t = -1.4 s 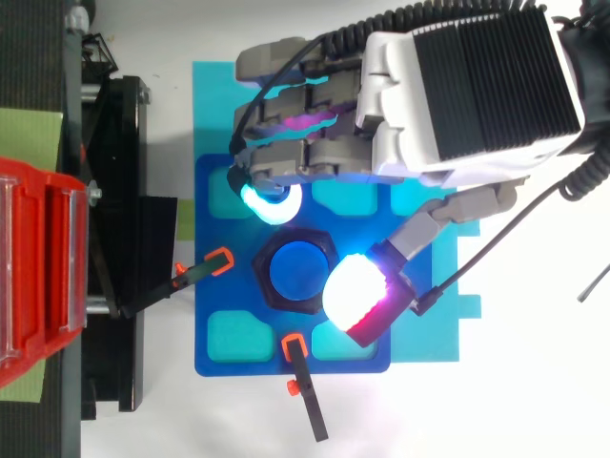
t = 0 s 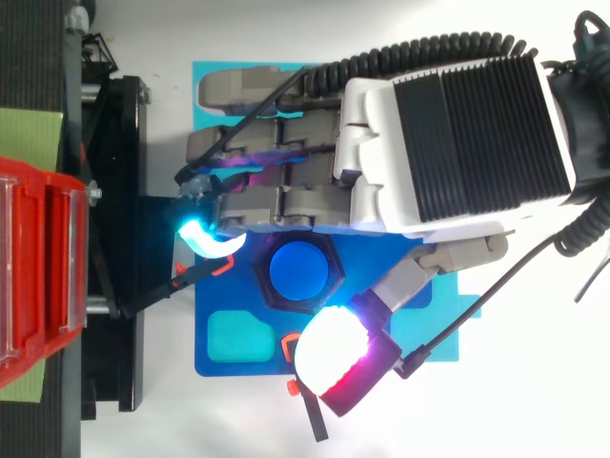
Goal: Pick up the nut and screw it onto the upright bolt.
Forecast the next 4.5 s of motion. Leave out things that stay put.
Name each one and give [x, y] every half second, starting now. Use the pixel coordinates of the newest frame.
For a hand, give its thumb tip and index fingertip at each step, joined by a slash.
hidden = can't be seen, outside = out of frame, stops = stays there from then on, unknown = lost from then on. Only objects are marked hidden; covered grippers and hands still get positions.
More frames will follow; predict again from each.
robot hand with glowing fingertips: [324, 357]/[209, 239] [327, 361]/[226, 247] [332, 348]/[239, 240] [340, 321]/[250, 213] [371, 279]/[259, 163] [469, 215]/[327, 76] outside outside outside outside

